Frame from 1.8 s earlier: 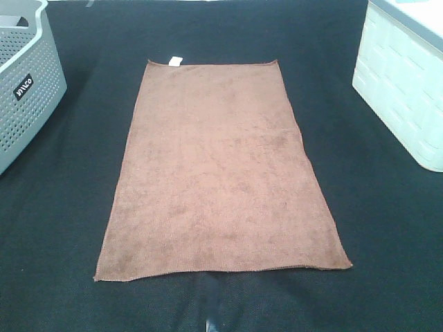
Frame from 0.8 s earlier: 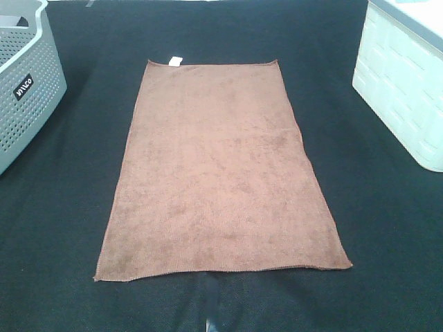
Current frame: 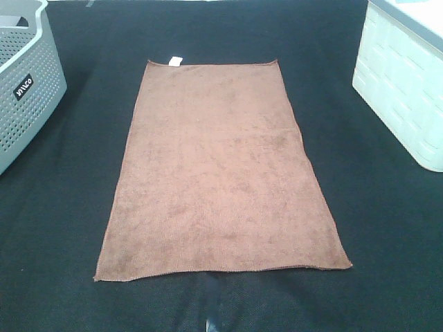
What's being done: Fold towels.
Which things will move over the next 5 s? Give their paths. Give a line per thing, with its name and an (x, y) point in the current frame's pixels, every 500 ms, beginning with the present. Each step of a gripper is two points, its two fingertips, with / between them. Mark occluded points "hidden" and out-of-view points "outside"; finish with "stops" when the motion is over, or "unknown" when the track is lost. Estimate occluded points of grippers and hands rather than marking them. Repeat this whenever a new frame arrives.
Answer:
left gripper: outside outside outside outside outside outside outside (71, 206)/(25, 228) (91, 214)/(58, 232) (117, 224)/(99, 237) (142, 234)/(140, 242)
right gripper: outside outside outside outside outside outside outside (358, 198)/(419, 214) (341, 207)/(386, 221) (320, 219)/(344, 230) (300, 231)/(302, 238)

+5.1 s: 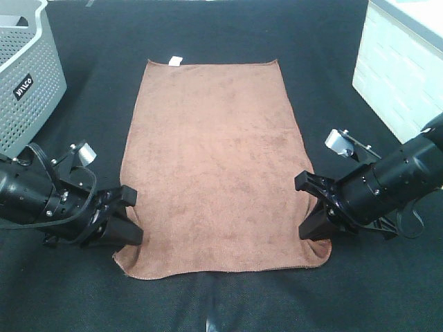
brown towel: (217, 177) (212, 195) (207, 213) (205, 209) (206, 177) (207, 147) (210, 131) (211, 122) (210, 125) stops
left gripper: (142, 234)/(140, 242) (110, 266)/(107, 275) (78, 298)/(74, 308) (68, 284)/(64, 294) (85, 209)/(81, 217) (112, 123)/(108, 129) (130, 87)/(127, 92) (141, 71)/(137, 74) (143, 78)/(134, 80) (150, 83)/(134, 83) (154, 95)/(124, 96)
right gripper: (300, 231)/(302, 238) (310, 261)/(314, 269) (320, 290)/(325, 300) (321, 270)/(325, 280) (307, 185)/(311, 192) (287, 100)/(291, 105) (282, 79)/(286, 83) (280, 71)/(286, 75) (271, 74)/(287, 80) (269, 74)/(291, 81) (275, 77)/(301, 85)

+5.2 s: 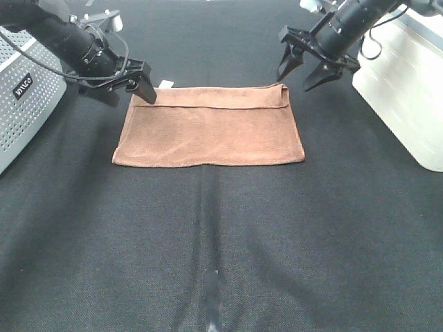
brown towel: (210, 127) (210, 127) (210, 127) (210, 127) (208, 129) (203, 135) (200, 148) (199, 154) (200, 135) stops
left gripper: (153, 102)/(116, 105) (137, 129)/(93, 138) (124, 133)/(82, 144) (134, 152)/(96, 163) (138, 153)/(112, 158) (119, 160)/(110, 162) (105, 172)/(101, 174) (103, 167)/(99, 169) (119, 121)/(115, 123) (124, 119)/(120, 120) (137, 122)/(101, 129)
right gripper: (278, 80)/(305, 90) (292, 94)/(325, 103) (289, 139)/(320, 150) (279, 143)/(308, 153) (272, 148)/(298, 153) (280, 157)/(290, 158) (288, 172)/(292, 173) (290, 170)/(294, 170) (283, 125)/(286, 126) (279, 126)/(283, 126) (266, 127)/(294, 138)

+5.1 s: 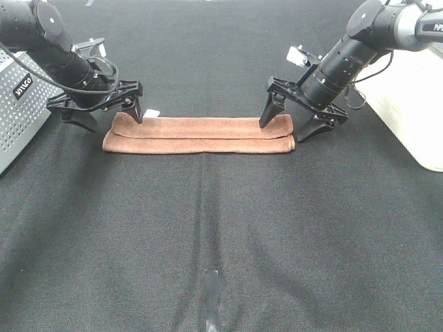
brown towel: (199, 135) (200, 135) (194, 134) (181, 129) (190, 122) (207, 124) (218, 127) (219, 129) (219, 129) (223, 129) (223, 130)
left gripper: (141, 122)/(95, 131) (133, 129)/(111, 134) (121, 128)/(117, 130) (115, 100)/(110, 102) (152, 77)/(147, 80) (210, 84)/(192, 92) (249, 83)/(214, 98) (187, 40)/(141, 58) (137, 28)/(93, 46) (130, 36)/(88, 55) (125, 42)/(82, 58)
right gripper: (262, 127)/(298, 141) (262, 119)/(299, 134) (262, 117)/(300, 132) (264, 116)/(301, 133) (269, 102)/(307, 116) (284, 86)/(327, 97) (292, 76)/(337, 85) (251, 52)/(290, 74) (211, 77)/(239, 103) (220, 103)/(246, 127) (248, 99)/(280, 117)

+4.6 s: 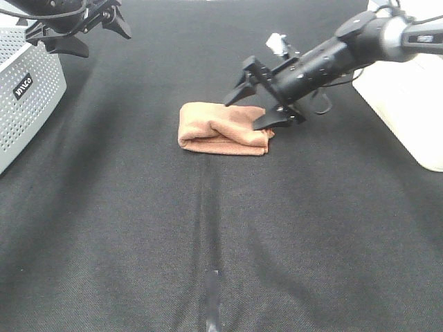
left gripper: (130, 37)/(88, 56) (121, 41)/(79, 57) (74, 16)/(42, 31) (43, 0)/(18, 14) outside outside outside outside outside outside outside
right gripper: (226, 104)/(254, 128) (254, 96)/(287, 113) (296, 66)/(339, 79) (353, 82)/(398, 95) (406, 144)/(442, 163) outside outside outside outside outside outside

